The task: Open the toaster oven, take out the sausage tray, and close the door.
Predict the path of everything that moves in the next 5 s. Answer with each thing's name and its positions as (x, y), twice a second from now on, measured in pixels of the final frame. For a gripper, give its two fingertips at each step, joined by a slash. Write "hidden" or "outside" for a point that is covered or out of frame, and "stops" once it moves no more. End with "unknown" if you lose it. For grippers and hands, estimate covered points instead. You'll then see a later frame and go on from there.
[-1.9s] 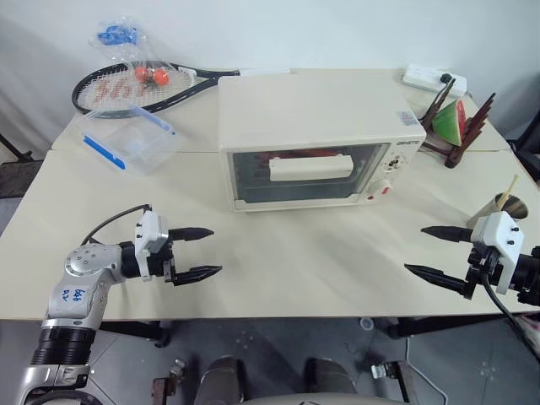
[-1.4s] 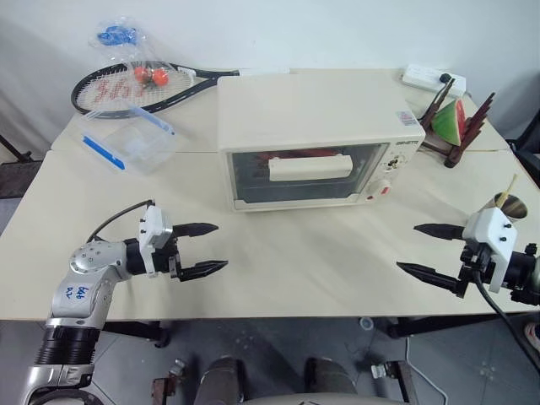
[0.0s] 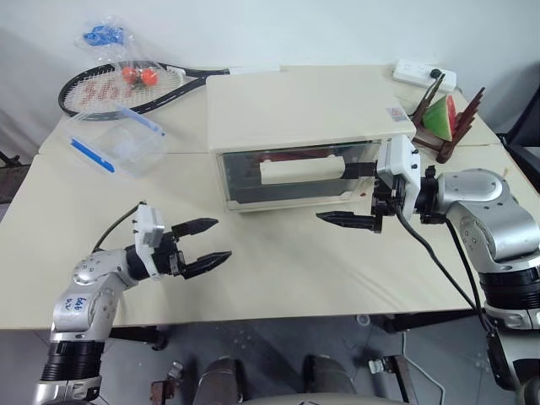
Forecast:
glass toaster oven door: (298, 177) (294, 198) (293, 205) (299, 211) (300, 219) (299, 236) (295, 238) (292, 239) (292, 238) (293, 239) (298, 241)
ridged metal baking tray: (291, 165) (286, 165) (283, 165) (289, 165) (291, 165) (291, 165) (289, 163) (286, 163) (285, 161) (287, 172) (294, 189)
red sausage: (277, 158) (271, 158) (268, 158) (275, 158) (277, 158) (277, 157) (274, 156) (271, 155) (271, 155) (273, 169) (282, 187)
red sausage: (308, 153) (303, 152) (300, 151) (307, 152) (309, 152) (309, 151) (307, 150) (303, 149) (303, 147) (306, 160) (316, 175)
left gripper: (219, 221)/(232, 252) (188, 198)/(193, 213) (214, 191)/(215, 196) (235, 201)/(235, 204) (243, 213)/(243, 217) (247, 239)/(247, 241) (243, 224)/(243, 227) (222, 213)/(222, 216) (220, 208)/(220, 211) (218, 200)/(218, 203) (217, 202)/(217, 205)
right gripper: (330, 171)/(316, 214) (326, 202)/(309, 250) (324, 211)/(305, 259) (330, 231)/(324, 274) (360, 244)/(359, 287) (348, 198)/(337, 248) (318, 192)/(299, 216) (304, 181)/(296, 192) (302, 175)/(300, 182) (307, 182)/(307, 189) (318, 200)/(320, 207)

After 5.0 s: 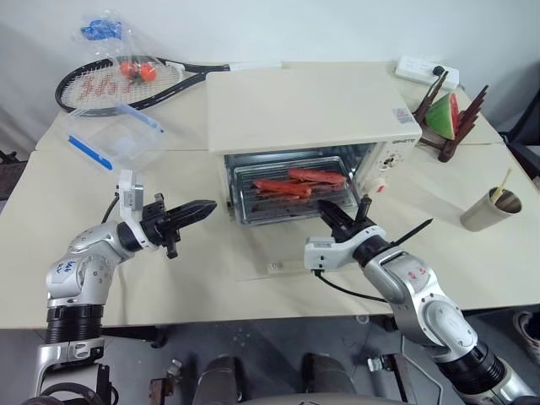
ridged metal baking tray: (294, 189) (300, 197) (299, 192) (303, 203) (302, 212) (300, 219) (298, 224) (290, 236) (280, 246) (248, 257) (215, 273)
red sausage: (282, 187) (288, 195) (285, 190) (289, 206) (286, 235) (284, 245) (282, 250) (278, 263) (267, 272) (237, 284) (212, 302)
red sausage: (316, 175) (322, 183) (320, 178) (324, 190) (321, 210) (319, 218) (317, 223) (313, 235) (304, 254) (275, 264) (247, 273)
left gripper: (217, 202)/(217, 205) (213, 208)/(219, 216) (213, 219)/(224, 225) (220, 224)/(227, 229) (245, 222)/(242, 233) (259, 212)/(253, 224) (263, 217)/(258, 225) (261, 229)/(257, 235) (251, 239)/(247, 245) (218, 253)/(216, 259) (186, 272)/(184, 278)
right gripper: (318, 200)/(320, 207) (324, 207)/(326, 213) (321, 202)/(323, 209) (327, 212)/(328, 219) (327, 220)/(329, 226) (325, 225)/(327, 232) (323, 229)/(325, 236) (314, 233)/(317, 263) (336, 237)/(331, 282) (380, 230)/(371, 273) (388, 228)/(381, 266)

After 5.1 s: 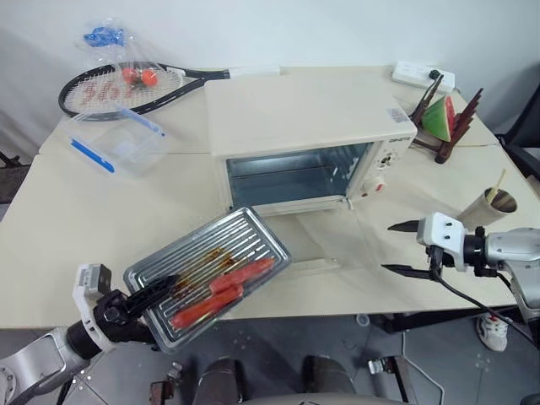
glass toaster oven door: (300, 240) (296, 241) (295, 241) (294, 198) (292, 179) (296, 178) (304, 179) (321, 180) (325, 181) (310, 180) (295, 179)
ridged metal baking tray: (209, 277) (181, 283) (148, 273) (146, 274) (174, 292) (217, 279) (270, 272) (299, 263) (304, 265) (295, 266) (285, 268)
red sausage: (208, 306) (194, 309) (170, 295) (166, 295) (186, 315) (223, 299) (268, 294) (294, 286) (299, 287) (289, 288) (280, 289)
red sausage: (242, 275) (219, 274) (189, 259) (185, 260) (216, 278) (262, 276) (310, 285) (335, 286) (338, 287) (328, 287) (318, 287)
left gripper: (180, 276)/(178, 282) (157, 286)/(156, 292) (126, 282)/(126, 287) (123, 282)/(123, 287) (148, 294)/(148, 300) (189, 273)/(187, 278) (241, 259)/(237, 264) (271, 249)/(267, 253) (285, 240)/(273, 249) (274, 243)/(259, 251) (225, 231)/(223, 244)
right gripper: (387, 229)/(381, 265) (376, 243)/(376, 246) (355, 239)/(355, 241) (349, 200)/(349, 203) (348, 154)/(348, 158) (353, 198)/(353, 201) (364, 214)/(364, 218) (372, 216)/(372, 219) (373, 214)/(373, 218) (374, 216)/(374, 219) (371, 221)/(371, 234)

